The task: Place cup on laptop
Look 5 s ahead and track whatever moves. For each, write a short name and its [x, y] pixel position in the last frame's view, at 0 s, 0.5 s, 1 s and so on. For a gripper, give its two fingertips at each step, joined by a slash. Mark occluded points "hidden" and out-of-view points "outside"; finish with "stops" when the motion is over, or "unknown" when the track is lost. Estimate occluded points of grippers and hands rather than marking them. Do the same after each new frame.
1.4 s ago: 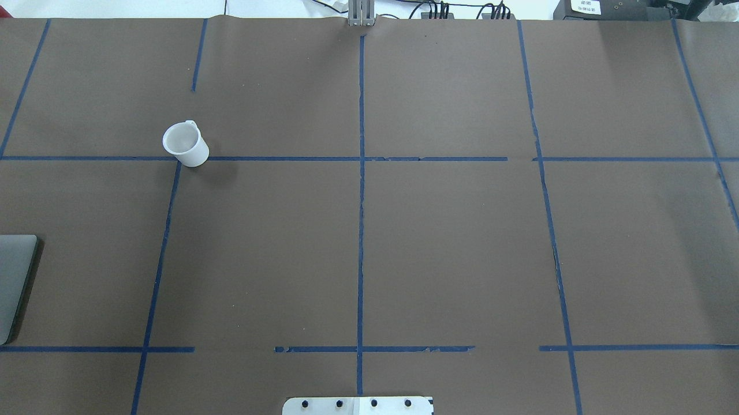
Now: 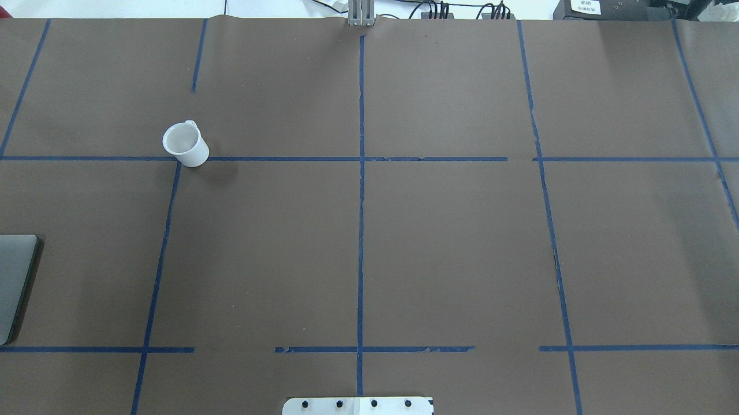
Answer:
white cup: [186, 143] [186, 143] [186, 143] [186, 143] [186, 143] [182, 138] [160, 136] [67, 187] [0, 229] hidden hidden
robot's left gripper: outside [23, 136]/[61, 140] [116, 111]/[157, 113] [156, 118]/[194, 116] [175, 137]/[210, 135] [194, 136]/[204, 136] [171, 122]/[178, 121] [80, 160]/[87, 161] outside outside outside

